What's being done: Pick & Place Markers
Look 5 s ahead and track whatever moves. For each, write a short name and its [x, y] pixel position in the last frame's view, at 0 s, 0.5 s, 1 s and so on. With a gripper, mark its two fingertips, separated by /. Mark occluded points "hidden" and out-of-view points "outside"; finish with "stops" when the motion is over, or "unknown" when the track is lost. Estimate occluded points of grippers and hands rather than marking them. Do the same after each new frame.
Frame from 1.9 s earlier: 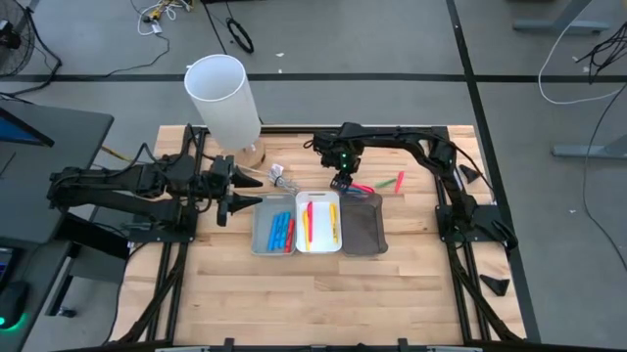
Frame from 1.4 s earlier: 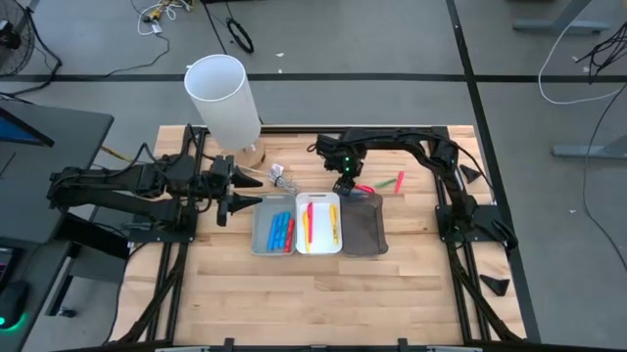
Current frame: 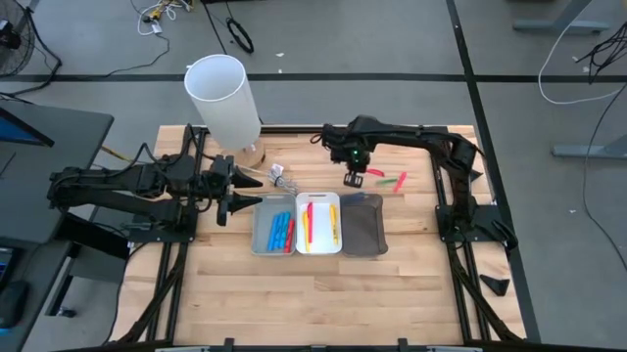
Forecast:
long pink pen: [370, 171] [380, 165] [365, 170] hidden [328, 198] [325, 202] [322, 206] [318, 209] [316, 211] [315, 202] [303, 194]
robot's left gripper: [263, 185]/[262, 199] [263, 185]/[262, 199] [263, 183]/[264, 190] [268, 204]/[271, 200] [288, 213]/[292, 205] [309, 227]/[313, 218] [312, 230]/[315, 222] [310, 237]/[311, 235] [310, 237]/[311, 236] [312, 225]/[313, 225] [296, 218]/[297, 217]
robot's right gripper: [359, 169]/[359, 169] [366, 168]/[366, 167] [351, 172]/[351, 172] [333, 181]/[333, 180] [319, 206]/[319, 205] [318, 210]/[318, 210] [314, 218]/[314, 218] [312, 220]/[312, 219] [312, 223]/[311, 221] [339, 234]/[336, 225] [362, 240]/[361, 231]

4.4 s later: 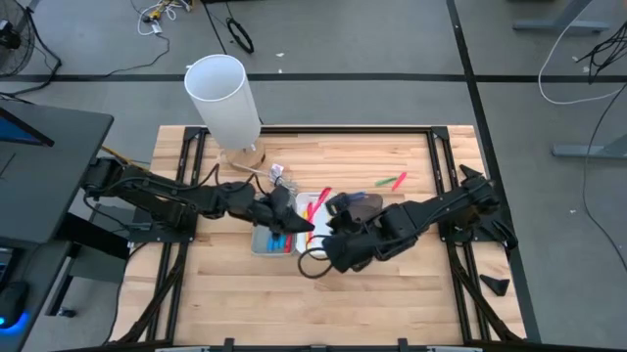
long pink pen: [318, 204] [304, 194] [303, 192] [323, 206] [324, 221] hidden [330, 227] stops
robot's left gripper: [313, 229]/[313, 228] [302, 217]/[303, 217] [302, 214]/[304, 213] [321, 228]/[323, 228] [318, 240]/[319, 240] [316, 239]/[324, 239] [313, 237]/[327, 237] [312, 224]/[327, 226] [309, 211]/[319, 223] [288, 218]/[289, 236] [249, 213]/[247, 228]
robot's right gripper: [329, 229]/[326, 221] [358, 243]/[357, 233] [390, 226]/[389, 216] [398, 225]/[397, 216] [397, 228]/[396, 220] [392, 230]/[391, 221] [388, 231]/[387, 223] [386, 231]/[385, 222] [384, 218]/[385, 210] [374, 210]/[375, 202] [359, 200]/[361, 192]

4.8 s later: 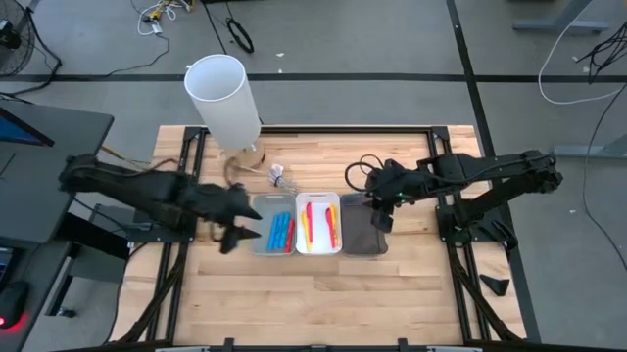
robot's left gripper: [262, 219]/[261, 236] [234, 204]/[233, 220] [239, 209]/[236, 226] [243, 218]/[238, 235] stops
robot's right gripper: [363, 203]/[365, 196] [358, 195]/[360, 187] [353, 183]/[356, 176] [350, 188]/[354, 181] [351, 188]/[354, 182] [382, 176]/[386, 167] [396, 155]/[407, 149] [407, 148]/[420, 148] [404, 169]/[417, 172] [394, 181]/[405, 184] [393, 185]/[404, 188]

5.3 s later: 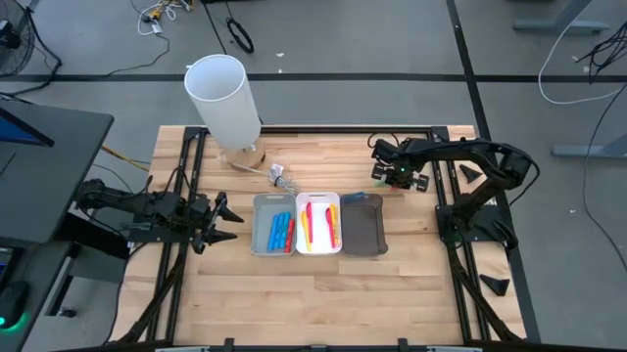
short pink marker: [398, 182] hidden hidden hidden hidden hidden hidden hidden hidden [373, 224] [376, 224]
robot's right gripper: [396, 186]/[400, 187] [409, 192]/[411, 192] [408, 190]/[410, 191] [412, 193]/[414, 193] [393, 205]/[395, 205] [381, 226]/[383, 226] [380, 224]/[382, 224] [371, 229]/[372, 229] [371, 226]/[374, 226] [363, 227]/[373, 226] [360, 220]/[371, 217]

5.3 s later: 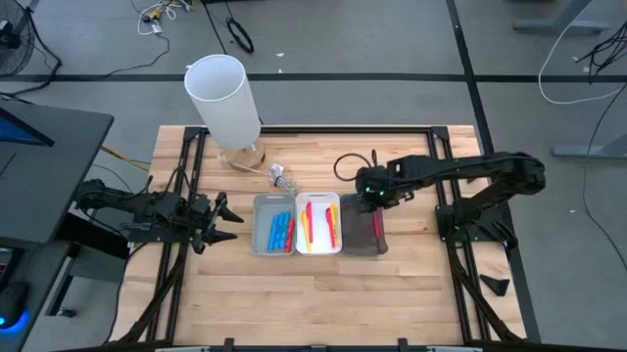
green marker: hidden hidden [381, 182] [381, 182] [381, 182] hidden hidden hidden hidden hidden [389, 170]
robot's right gripper: [366, 208]/[376, 206] [381, 192]/[391, 189] [388, 185]/[392, 176] [393, 174]/[386, 165] [389, 166]/[382, 159] [388, 170]/[381, 164] [389, 180]/[382, 174] [385, 180]/[382, 178] [385, 181]/[384, 180] [390, 178]/[390, 177] [389, 174]/[390, 174]

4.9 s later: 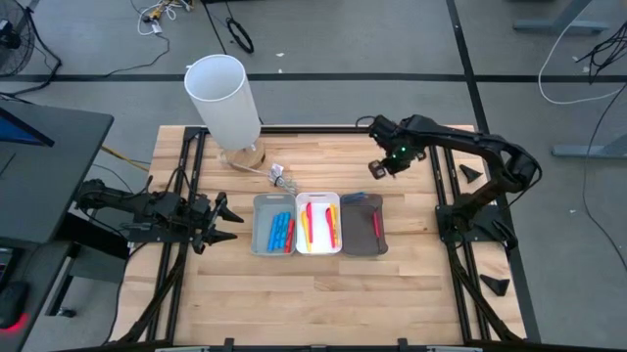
green marker: [391, 169] [380, 171] hidden hidden hidden hidden hidden hidden [366, 230] stops
robot's right gripper: [390, 173]/[391, 173] [379, 174]/[380, 174] [373, 200]/[374, 200] [371, 222]/[372, 222] [368, 223]/[369, 223] [366, 230]/[367, 230] [362, 231]/[367, 231] [357, 230]/[370, 230] [355, 229]/[363, 221] [363, 228]/[360, 215] [371, 196]/[367, 184]

